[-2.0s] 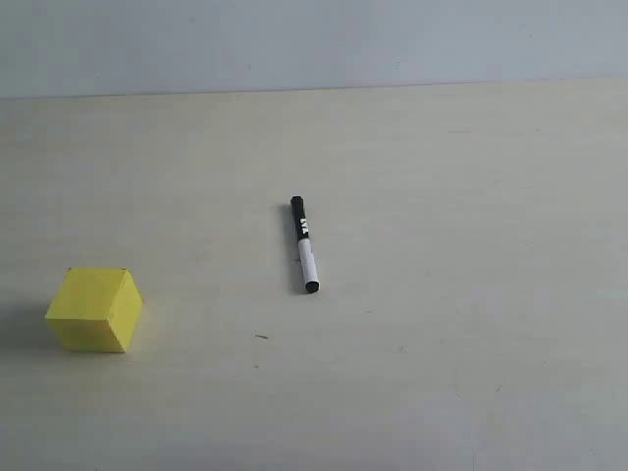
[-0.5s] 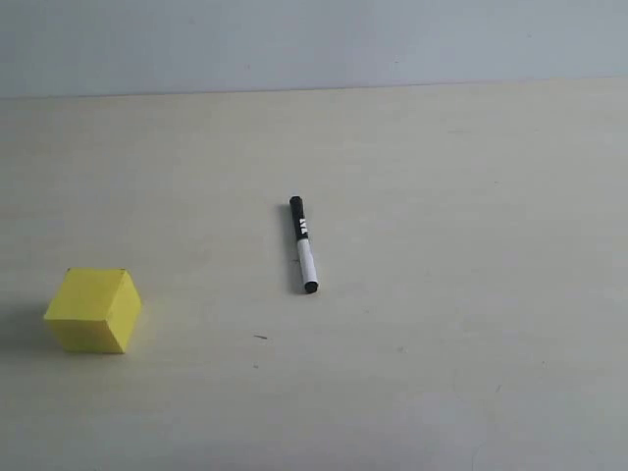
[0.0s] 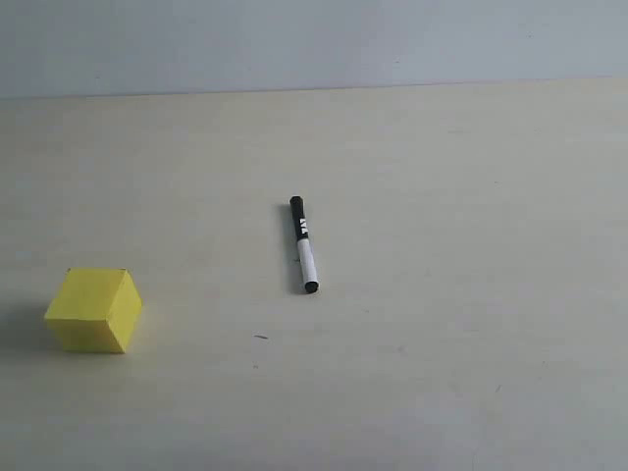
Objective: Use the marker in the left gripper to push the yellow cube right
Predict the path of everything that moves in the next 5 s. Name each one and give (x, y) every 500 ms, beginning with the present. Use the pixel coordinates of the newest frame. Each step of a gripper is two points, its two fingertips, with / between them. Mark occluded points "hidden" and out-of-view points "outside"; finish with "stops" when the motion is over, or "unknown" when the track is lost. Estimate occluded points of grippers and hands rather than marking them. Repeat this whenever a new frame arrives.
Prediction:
black and white marker: (304, 244) (304, 244) (304, 244) (304, 244) (304, 244) (304, 244) (306, 244) (307, 234) (283, 183) (269, 152) hidden
robot's left gripper: outside (223, 200)/(225, 200) (272, 226)/(310, 228) (287, 243)/(334, 244) (293, 253)/(340, 257) (291, 251)/(339, 254) (287, 268)/(333, 270) (302, 268)/(320, 270) (297, 192)/(315, 202) (71, 155)/(93, 176) outside

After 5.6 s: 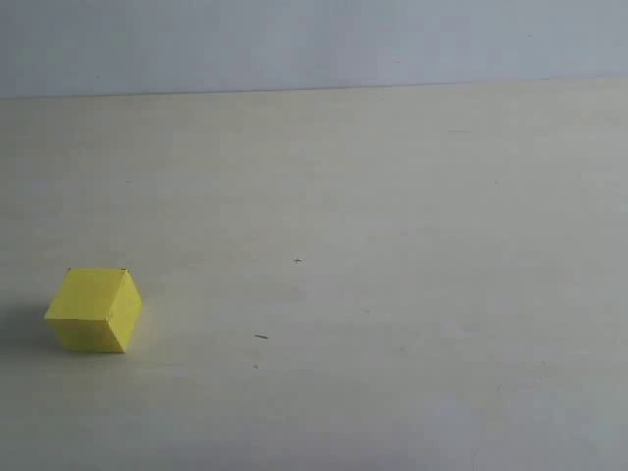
black and white marker: hidden hidden (7, 269) (9, 311) (15, 316) (31, 305) (47, 294) (97, 305) (120, 307) (166, 313) (170, 301)
yellow cube: (95, 309) (95, 309) (95, 309) (95, 309) (105, 307) (131, 303) (156, 298) (203, 300) (236, 300) (334, 297) (345, 294)
robot's left gripper: outside outside outside outside outside outside outside (44, 302)/(37, 322) (118, 296)/(114, 317) (147, 328)/(145, 349) (212, 290)/(213, 309)

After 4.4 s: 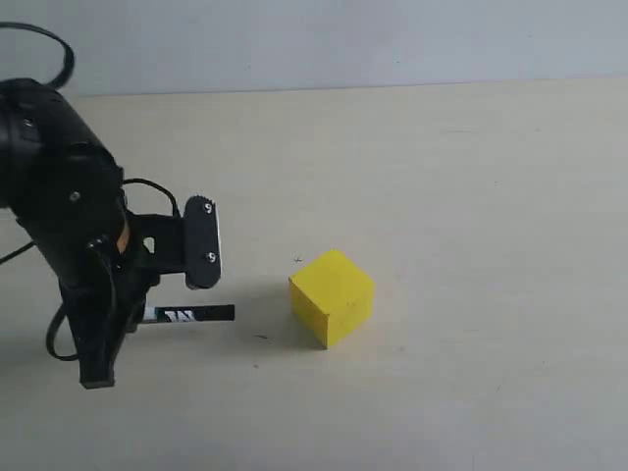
black and white marker: (165, 315) (169, 303) (173, 291) (178, 280) (176, 280) (206, 285) (260, 288) (278, 280) (362, 309) (352, 292) (349, 280)
yellow cube: (332, 297) (343, 295) (354, 292) (365, 289) (365, 289) (379, 288) (409, 286) (429, 285) (468, 287) (482, 282) (495, 278)
robot's left gripper: (122, 312)/(120, 334) (224, 288)/(225, 307) (207, 290)/(208, 309) (143, 283)/(143, 303) (145, 272)/(146, 291) (186, 306)/(183, 327) (224, 279)/(224, 299) (236, 279)/(237, 299) (334, 304)/(334, 325) (339, 289)/(340, 310) (317, 276)/(318, 296)

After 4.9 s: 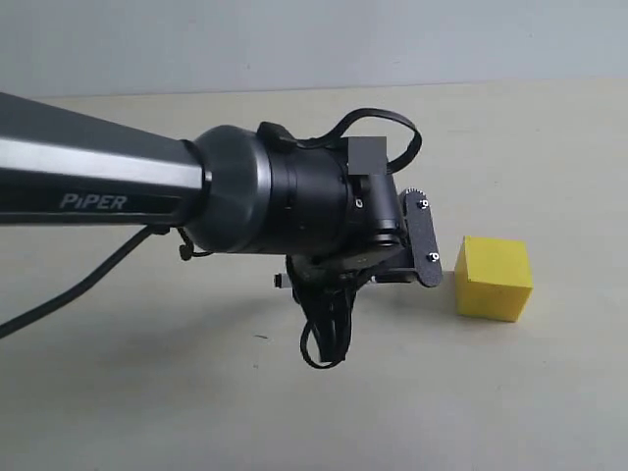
black and white marker: (344, 278) (366, 287) (392, 288) (394, 275) (353, 258) (307, 267) (291, 274) (306, 264) (296, 272) stops
yellow cube: (493, 278) (506, 280) (516, 279) stops
robot's left gripper: (318, 277)/(320, 298) (389, 298)/(391, 320) (376, 286)/(379, 306) (371, 283)/(374, 303) (360, 273)/(365, 293) (240, 241)/(258, 251) (288, 305)/(309, 304) (306, 294)/(325, 291) (284, 301)/(321, 295) (284, 301)/(322, 295) (290, 227)/(331, 225)

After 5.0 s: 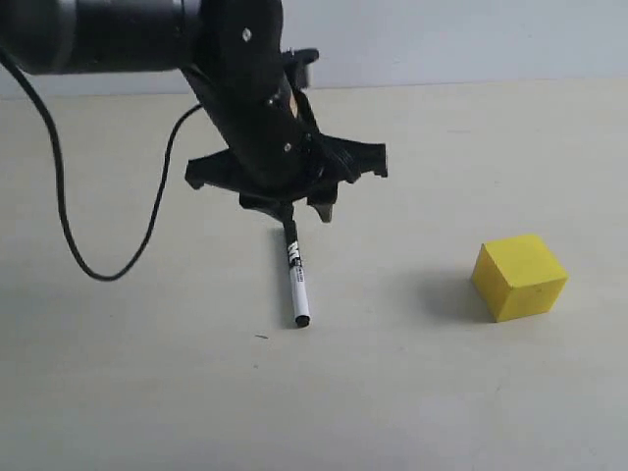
robot's left gripper: (290, 227)/(331, 225) (216, 193)/(217, 193) outside outside outside outside outside outside outside outside outside

